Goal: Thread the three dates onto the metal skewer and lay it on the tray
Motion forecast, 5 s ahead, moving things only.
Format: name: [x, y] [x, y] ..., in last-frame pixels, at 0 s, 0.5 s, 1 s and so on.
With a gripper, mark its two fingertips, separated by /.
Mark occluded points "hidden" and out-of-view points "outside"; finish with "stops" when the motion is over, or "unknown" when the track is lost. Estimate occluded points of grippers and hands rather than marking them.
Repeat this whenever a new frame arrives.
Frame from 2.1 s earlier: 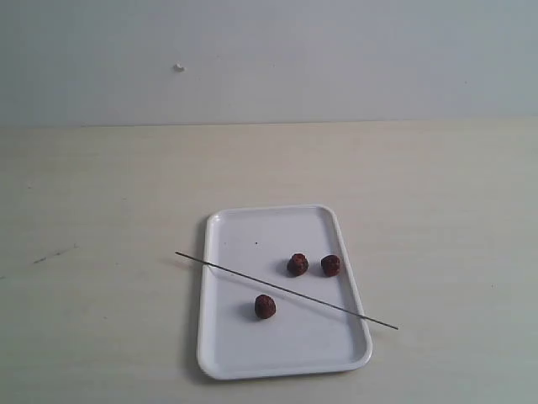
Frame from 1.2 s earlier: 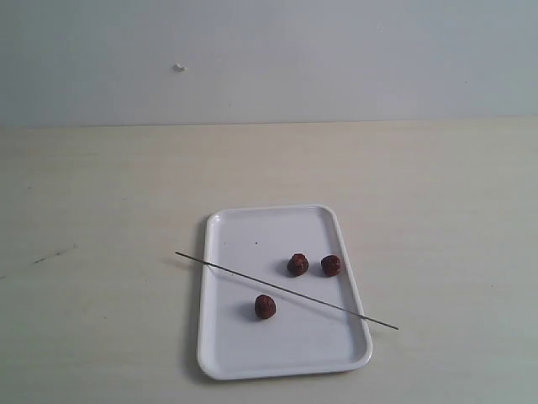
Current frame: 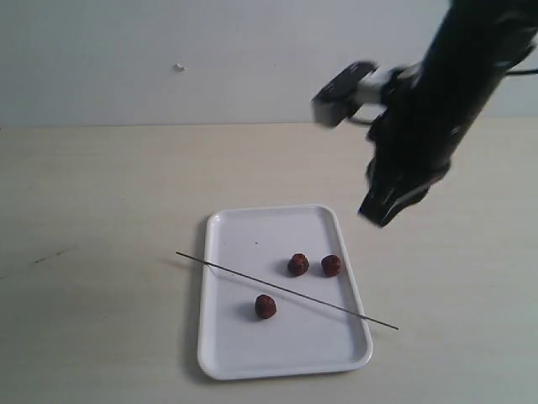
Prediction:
thin metal skewer: [287, 290] [287, 290] [287, 290] [291, 290] [308, 245] [355, 171] [417, 120] [414, 104] [425, 92] [435, 85] [435, 85]
robot's left gripper: outside outside outside outside outside outside outside outside [27, 137]/[28, 137] [219, 212]/[225, 217] [280, 251]/[302, 272]
robot's right gripper: [376, 218]/[378, 216] [317, 319]/[326, 298] [312, 315]/[322, 293] [314, 320]/[321, 306] [330, 285]/[330, 284] [399, 132]/[400, 130] [454, 152]/[455, 150] [450, 138]/[451, 136] [471, 129]/[473, 128] [470, 126]/[471, 124] [467, 126]/[468, 124]

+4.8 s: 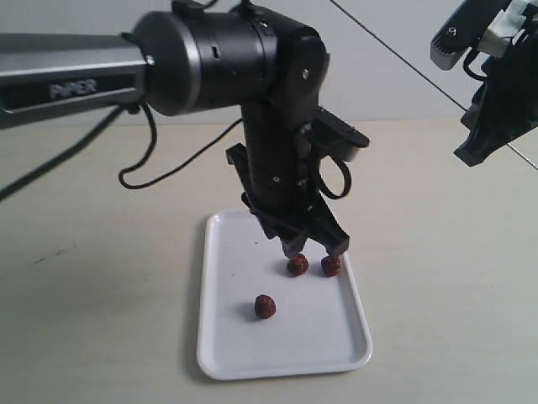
thin metal skewer: [435, 85] [435, 84] [435, 84] [435, 84] [435, 84] [434, 83] [433, 82] [429, 77] [351, 128] [266, 132] [245, 140]
robot's left gripper: [275, 235]/[296, 255] [282, 257]/[304, 277] [257, 275]/[289, 307] [255, 283]/[286, 316] [250, 298]/[279, 330] [256, 305]/[279, 330] [261, 311]/[273, 324] [245, 201]/[258, 209] [210, 29]/[220, 17] [201, 7]/outside [210, 9]/outside
robot's right gripper: [468, 126]/[469, 124] [466, 125]/[467, 123] [465, 124]/[466, 123] [464, 124]/[466, 122] [462, 123]/[464, 122] [461, 124]/[462, 122] [460, 121]/[462, 120] [438, 111]/[439, 110] [358, 171]/[359, 171] [265, 187]/[265, 187] [257, 182]/[257, 183]

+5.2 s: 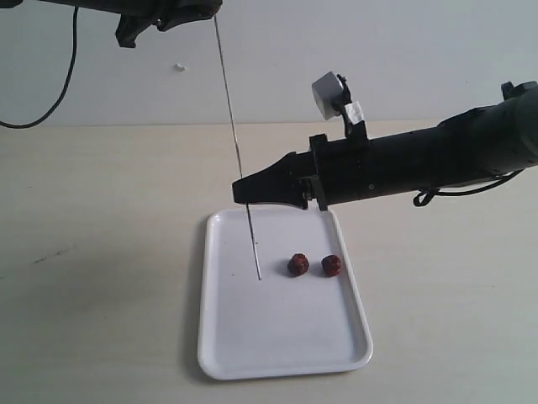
thin metal skewer: [236, 143] [231, 141] [231, 138] [230, 136] [231, 129] [231, 123] [231, 122] [231, 123] [231, 131] [231, 132] [231, 123]
dark red date: hidden hidden hidden hidden hidden hidden [224, 1] [224, 1] [220, 8] [222, 10] [225, 12]
robot's left gripper: [214, 11]/outside [216, 12]/[225, 0] [222, 18]/[232, 7] [228, 19]/[238, 8] [227, 23]/[244, 5] [228, 24]/[247, 6] [225, 12]/outside [227, 9]/outside [227, 11]/outside [230, 9]/outside [234, 13]/[246, 1]
robot's right gripper: [231, 192]/[231, 192] [221, 191]/[222, 192] [221, 190]/[222, 191] [220, 184]/[221, 185] [218, 173]/[219, 174] [218, 171]/[219, 172] [218, 171]/[219, 172] [218, 171]/[219, 172] [220, 180]/[220, 181] stops

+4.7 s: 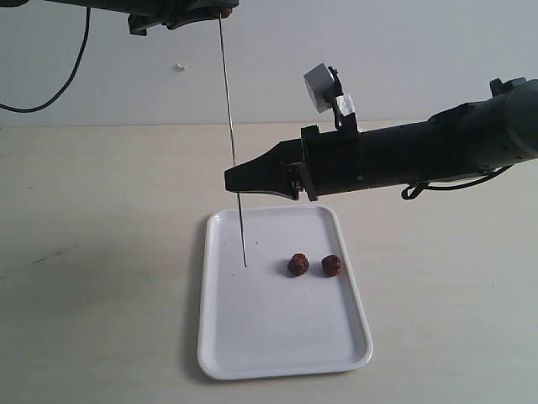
thin metal skewer: [231, 132] [231, 116] [230, 87] [243, 68] [304, 103] [385, 141] [384, 138] stops
dark red date: [223, 9] [226, 14] [227, 19] [239, 35] [294, 70] [364, 100] [364, 98] stops
robot's left gripper: [231, 10]/outside [234, 14]/[246, 2] [236, 19]/[248, 8] [227, 31]/[258, 4] [218, 70]/[251, 59] [276, 188]/[296, 229] [304, 233]/[291, 280] [308, 251]/[290, 287] [305, 254]/[290, 281] [303, 257]/[293, 278] [303, 256]/[295, 276]
robot's right gripper: [221, 181]/[221, 181] [220, 177]/[221, 177] [219, 134]/[220, 134] [219, 107]/[220, 107] [328, 152]/[329, 153] [389, 178]/[390, 178] [387, 174]/[388, 175] [386, 171]/[386, 171] stops

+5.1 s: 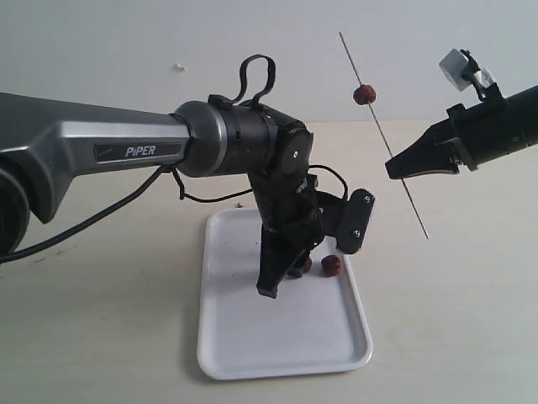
thin metal skewer: [383, 135] [376, 185] [366, 221] [351, 205] [349, 202] [340, 189] [325, 161] [324, 142] [361, 139] [398, 136] [409, 138]
dark red date: [364, 95] [345, 153] [327, 195] [319, 179] [317, 177] [311, 164] [305, 141] [311, 125] [348, 120] [384, 115] [396, 116]
dark red date: [301, 264] [252, 169] [219, 97] [244, 114] [262, 121] [283, 130] [292, 119] [305, 105] [342, 102] [379, 99] [391, 101]
robot's left gripper: [303, 256]/[296, 277] [288, 175]/[291, 190] [216, 101]/[221, 105] [241, 122]/[247, 126] [257, 128]/[263, 133] [284, 141]/[291, 146] [294, 128]/[301, 133] [295, 127]/[308, 137] [290, 150]/[302, 167] [317, 209]/[335, 252] [321, 240]/[346, 280]
robot's right gripper: [386, 172]/[387, 172] [416, 213]/[416, 213] [396, 258]/[396, 258] [381, 246]/[381, 245] [381, 245]/[381, 244] [368, 232]/[368, 231] [348, 207]/[348, 206] [342, 194]/[343, 194] [388, 175]/[388, 175] [407, 172]/[408, 172] [413, 176]/[414, 176]

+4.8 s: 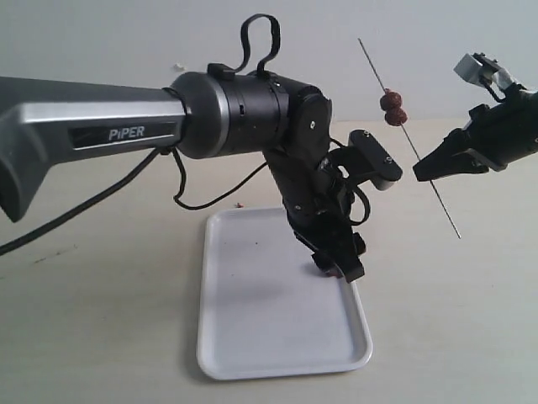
thin metal skewer: [409, 138] [409, 139] [409, 139] [409, 149] [407, 178] [373, 188] [344, 186] [346, 181] [347, 185] [349, 189] [349, 190]
dark red date: [396, 116] [395, 117] [395, 117] [393, 128] [387, 159] [355, 175] [329, 175] [329, 168] [331, 173] [333, 180] [333, 181]
dark red date: [391, 101] [390, 102] [390, 103] [386, 113] [375, 144] [342, 160] [316, 162] [317, 155] [318, 160] [320, 167] [320, 168]
dark red date: [331, 265] hidden hidden hidden hidden hidden [228, 86] [245, 95] [249, 98] [247, 101] [248, 106]
robot's left gripper: [321, 234]/[346, 275] [316, 246]/[341, 286] [322, 254]/[339, 282] [311, 242]/[323, 261] [256, 120]/[268, 114] [228, 81]/[238, 70] [229, 93]/[240, 81] [254, 104]/[266, 93] [247, 107]/[259, 97] [247, 107]/[259, 97] [247, 115]/[259, 106]
robot's right gripper: [413, 176]/[414, 176] [413, 176]/[414, 176] [413, 176]/[414, 176] [415, 179]/[415, 179] [423, 210]/[423, 209] [391, 238]/[392, 237] [371, 224]/[372, 223] [369, 219]/[370, 218] [373, 225]/[374, 224] [377, 230]/[377, 230] [377, 231]/[378, 230]

